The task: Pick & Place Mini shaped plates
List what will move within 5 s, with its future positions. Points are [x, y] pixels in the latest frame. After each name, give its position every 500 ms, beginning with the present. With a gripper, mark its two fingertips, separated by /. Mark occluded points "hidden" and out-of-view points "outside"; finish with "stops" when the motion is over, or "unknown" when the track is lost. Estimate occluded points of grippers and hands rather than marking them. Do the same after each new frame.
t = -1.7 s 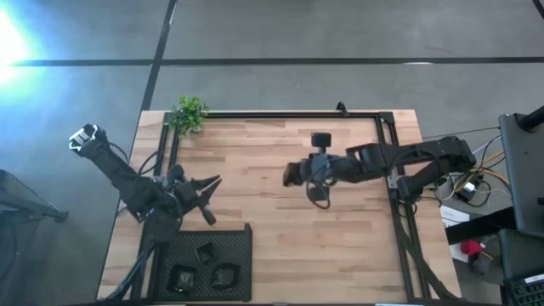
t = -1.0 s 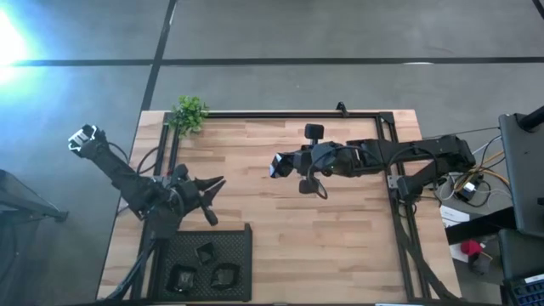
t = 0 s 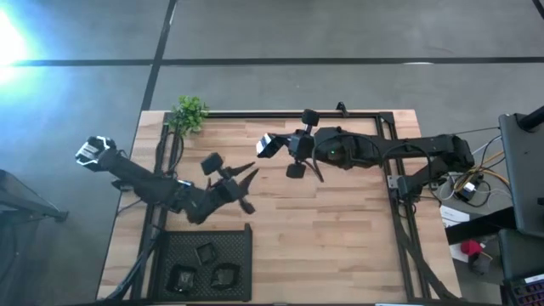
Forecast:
small black square plate: [269, 145] [269, 145] [270, 145] [270, 145] [270, 145] [270, 145] [268, 145] [264, 148] [249, 168] [227, 198] hidden
robot's left gripper: [253, 165]/[257, 170] [259, 153]/[262, 157] [258, 143]/[262, 147] [258, 142]/[259, 142] [259, 142]/[259, 142] [257, 141]/[257, 141] [256, 141]/[256, 141] [253, 143]/[253, 143] [241, 157]/[241, 157] [223, 187]/[223, 187] [202, 221]/[202, 221]
robot's right gripper: [278, 136]/[278, 136] [278, 136]/[278, 136] [278, 136]/[278, 136] [278, 137]/[278, 137] [278, 137]/[278, 137] [278, 137]/[278, 136] [277, 140]/[278, 134] [276, 149]/[279, 139] [288, 150]/[291, 139] [293, 152]/[295, 142] [294, 152]/[296, 143]

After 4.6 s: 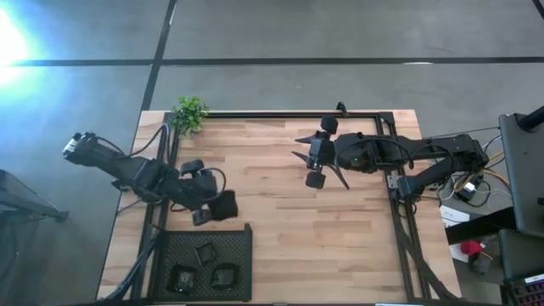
small black square plate: [223, 205] hidden hidden hidden hidden hidden [184, 279] stops
robot's left gripper: [219, 193]/[219, 193] [197, 228]/[197, 228] [184, 259]/[184, 259] [185, 269]/[185, 269] [184, 267]/[184, 267] [184, 264]/[183, 267] [183, 260]/[182, 263] [205, 217]/[205, 217] [190, 192]/[190, 192] [175, 181]/[175, 181] [170, 173]/[170, 173]
robot's right gripper: [293, 152]/[296, 142] [294, 151]/[297, 142] [295, 150]/[297, 142] [295, 150]/[297, 142] [295, 150]/[297, 142] [295, 150]/[297, 142] [298, 148]/[300, 141] [321, 153]/[321, 153] [343, 160]/[343, 160] [354, 170]/[354, 170] [362, 171]/[362, 171]

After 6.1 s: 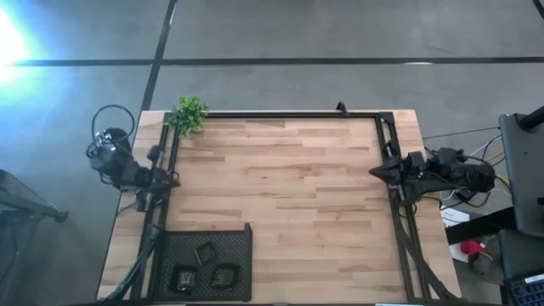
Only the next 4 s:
robot's left gripper: [181, 187]/[181, 187] [195, 204]/[195, 204] [201, 207]/[201, 207] stops
robot's right gripper: [369, 172]/[369, 172] [350, 183]/[350, 183] [347, 185]/[347, 185] stops

